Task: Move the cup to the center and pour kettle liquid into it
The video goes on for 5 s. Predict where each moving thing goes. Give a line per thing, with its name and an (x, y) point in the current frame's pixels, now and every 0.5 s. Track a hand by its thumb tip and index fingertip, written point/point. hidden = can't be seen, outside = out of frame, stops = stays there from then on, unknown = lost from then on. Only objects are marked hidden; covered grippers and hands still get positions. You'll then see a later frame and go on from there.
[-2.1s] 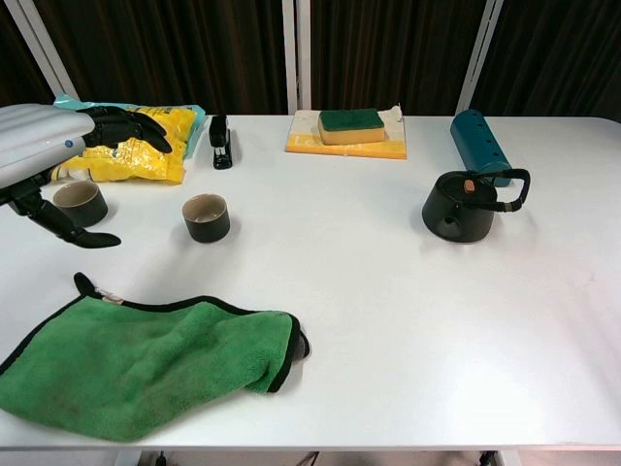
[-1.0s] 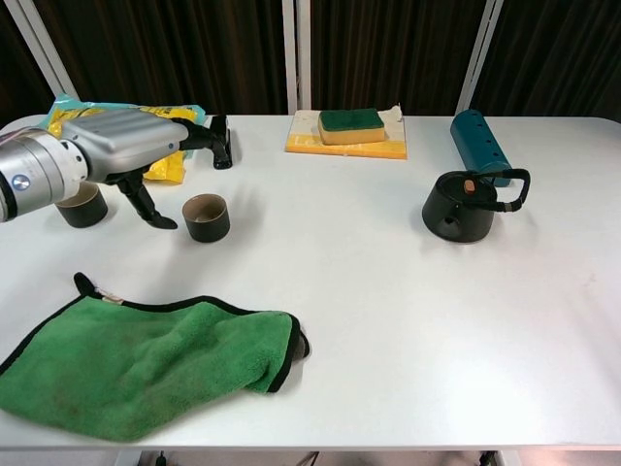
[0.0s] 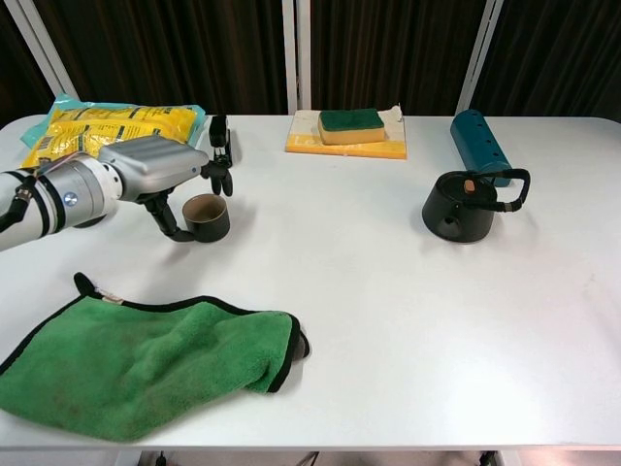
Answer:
dark cup with beige interior: (206, 217) (206, 217) (209, 217) (236, 208) (283, 208) (335, 216) (345, 222) (342, 222) stops
left robot hand: (196, 236)/(229, 194) (200, 236)/(229, 201) (206, 235)/(231, 202) (232, 227)/(258, 193) (278, 227)/(305, 193) (329, 235)/(357, 200) (340, 242)/(366, 207) (337, 239)/(372, 195) (316, 219)/(365, 154) (241, 160)/(291, 66) outside

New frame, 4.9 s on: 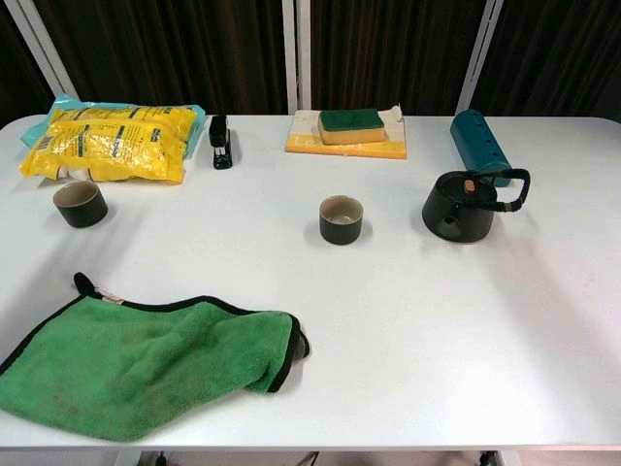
black kettle: (464, 205) (464, 205) (459, 202) (452, 196) (448, 192) stops
right robot hand: outside (547, 211)/(486, 135) (505, 202)/(449, 130) (472, 177)/(418, 107) (450, 167)/(397, 96) (439, 157)/(383, 88) (447, 144)/(406, 68) (440, 146)/(410, 83) (423, 161)/(408, 124) (418, 171)/(417, 148) (422, 181)/(436, 163)

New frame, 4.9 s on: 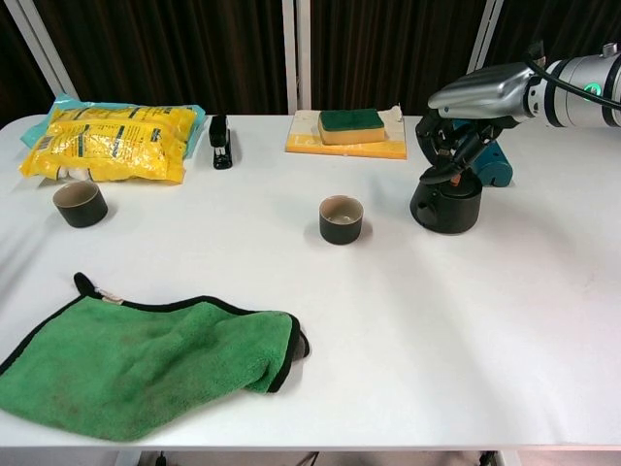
black kettle: (447, 190) (447, 190) (447, 190) (454, 197) (463, 189) (472, 178) (473, 174) (475, 171) (484, 164) (474, 157) (435, 153)
right robot hand: (421, 180)/(434, 162) (428, 187)/(444, 165) (431, 191)/(452, 165) (432, 190)/(455, 163) (431, 179)/(458, 155) (431, 157)/(463, 140) (435, 142)/(464, 131) (445, 138)/(467, 129) (452, 139)/(472, 128) (441, 131)/(461, 121) (400, 128)/(419, 119)

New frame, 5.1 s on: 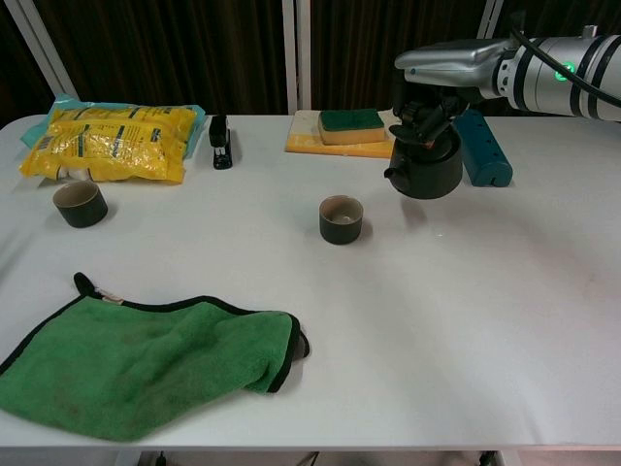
black kettle: (425, 152) (395, 151) (381, 154) (378, 151) (377, 149) stops
right robot hand: (390, 129)/(408, 119) (356, 133)/(374, 122) (340, 139)/(356, 129) (334, 144)/(350, 133) (333, 145)/(349, 134) (336, 144)/(351, 134) (340, 145)/(354, 134) (340, 146)/(354, 135) (339, 147)/(353, 137) stops

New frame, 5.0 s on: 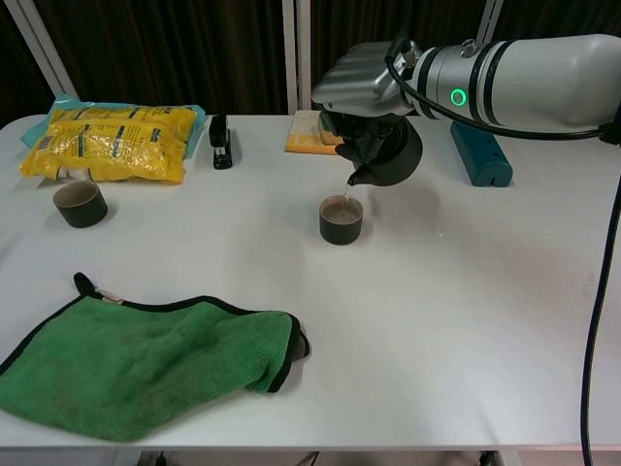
black kettle: (380, 145) (377, 154) (368, 139) (414, 120) (471, 185) (470, 202) (469, 211) (472, 214) stops
right robot hand: (336, 149)/(349, 138) (332, 152)/(348, 140) (321, 116)/(343, 105) (386, 73)/(408, 62) (448, 143)/(470, 134) (450, 165)/(470, 155) (447, 181)/(468, 167) (448, 190)/(468, 172) (437, 215)/(467, 175) (438, 207)/(461, 179) (451, 190)/(442, 101)

